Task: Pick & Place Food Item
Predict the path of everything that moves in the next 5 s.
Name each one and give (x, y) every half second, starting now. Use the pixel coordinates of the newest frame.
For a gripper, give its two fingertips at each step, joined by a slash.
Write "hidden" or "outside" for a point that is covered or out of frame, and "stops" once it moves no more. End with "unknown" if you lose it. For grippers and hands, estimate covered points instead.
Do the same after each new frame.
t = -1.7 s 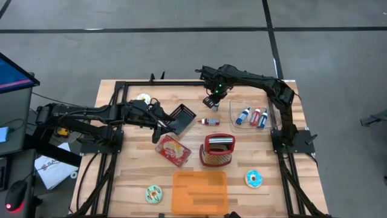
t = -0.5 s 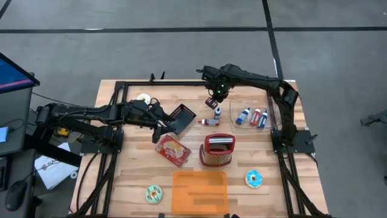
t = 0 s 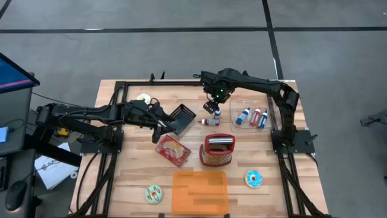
blue-capped small bottle: (217, 113) (217, 113) (217, 113) (218, 113) hidden hidden (249, 115) (248, 114) (245, 115) (238, 116) (237, 115)
bright blue small bottle: (243, 116) (243, 116) (243, 116) (243, 116) (243, 116) (243, 118) (240, 116) (239, 116) (241, 119) stops
robot's right gripper: (213, 108)/(220, 102) (214, 110)/(220, 104) (216, 113)/(222, 108) (217, 113)/(220, 111) (221, 98)/(224, 95) (252, 98)/(255, 97) (252, 115)/(256, 113) (247, 107)/(255, 106) (235, 112)/(235, 112) (227, 107)/(227, 107) (230, 103)/(230, 103)

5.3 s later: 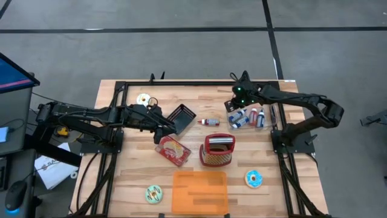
red-capped small bottle: (209, 122) (209, 122) (209, 122) (209, 122) (209, 122) (209, 122) (209, 122) (209, 122) (209, 122) (210, 122) (212, 107)
robot's left gripper: (174, 124)/(176, 131) (174, 124)/(176, 131) (174, 124)/(176, 131) (175, 124)/(176, 131) (175, 123)/(176, 132) (174, 128)/(174, 138) stops
robot's right gripper: (230, 104)/(230, 104) (229, 101)/(229, 101) (229, 105)/(229, 105) (226, 98)/(227, 98) (223, 105)/(225, 102) (217, 106)/(220, 101) (210, 117)/(212, 111) (208, 125)/(210, 119) (206, 126)/(206, 119) (207, 127)/(208, 120) (207, 112)/(208, 108)

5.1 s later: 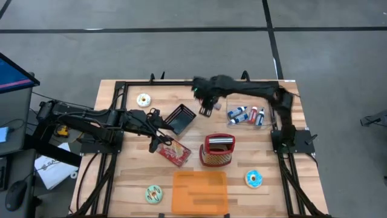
red-capped small bottle: (212, 104) (230, 105) (244, 107) (242, 115) (245, 117) stops
red food packet: (173, 151) (173, 151) (173, 151) (173, 151) (173, 151) (173, 151) (174, 151) (174, 150) (171, 149) (168, 153) (170, 179)
robot's left gripper: (174, 129)/(174, 139) (175, 128)/(175, 137) (175, 127)/(176, 136) (156, 135)/(161, 140) (149, 147)/(156, 147) (152, 148)/(158, 147) (157, 149)/(162, 148) (160, 151)/(160, 151) (162, 138)/(162, 138) (158, 150)/(158, 150) (170, 179)/(170, 179)
robot's right gripper: (206, 105)/(208, 101) (233, 92)/(236, 89) (239, 108)/(244, 105) (240, 100)/(247, 98) (244, 100)/(251, 99) (241, 104)/(248, 103) (240, 105)/(247, 104) (240, 104)/(247, 102) (239, 104)/(246, 102) stops

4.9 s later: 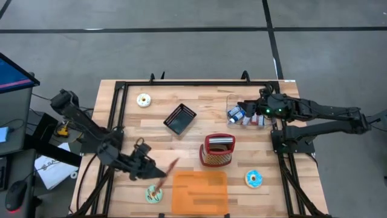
red food packet: (166, 176) (185, 191) (212, 193) (203, 193) stops
green donut: (154, 194) (154, 194) (154, 194) (154, 194) (154, 194) (154, 194) (154, 194) (154, 194) (153, 194) (153, 192) (162, 162)
robot's left gripper: (166, 175)/(166, 175) (189, 190)/(189, 190) (201, 188)/(201, 189) (199, 186)/(201, 191) (162, 175)/(165, 182) (142, 176)/(145, 189) (147, 179)/(149, 192) (152, 182)/(153, 195) (151, 184)/(153, 193) (152, 189)/(152, 192) (161, 158)/(161, 162)
robot's right gripper: (238, 103)/(244, 101) (236, 108)/(241, 105) (236, 119)/(240, 114) (236, 122)/(240, 117) (228, 125)/(232, 120) (224, 123)/(228, 120) (224, 120)/(229, 117) stops

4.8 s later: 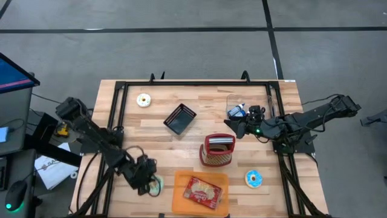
green donut: (155, 185) (173, 128) (183, 115) stops
robot's left gripper: (155, 178)/(155, 181) (172, 124)/(172, 128) (182, 110)/(183, 113) (183, 108)/(183, 111) (183, 108)/(183, 113) (183, 107)/(183, 114) (165, 93)/(170, 98) (142, 93)/(148, 91) (139, 103)/(144, 100) stops

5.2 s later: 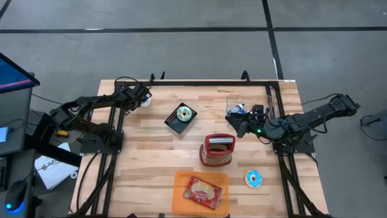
white donut: (144, 100) (145, 100) (147, 101) (163, 112) (176, 120) (180, 119) stops
robot's left gripper: (137, 103)/(142, 99) (138, 102)/(141, 100) (142, 101)/(143, 101) (158, 98)/(158, 98) (175, 114)/(175, 115) (178, 116)/(178, 116) (177, 112)/(178, 117) (175, 102)/(178, 109) (158, 93)/(160, 100) stops
robot's right gripper: (226, 117)/(230, 114) (226, 117)/(230, 114) (226, 117)/(230, 114) (226, 117)/(230, 114) (226, 117)/(230, 113) (225, 119)/(230, 116) (224, 121)/(228, 118) (224, 121)/(228, 118) (235, 136)/(237, 132) (260, 171)/(263, 165) (256, 179)/(264, 170)

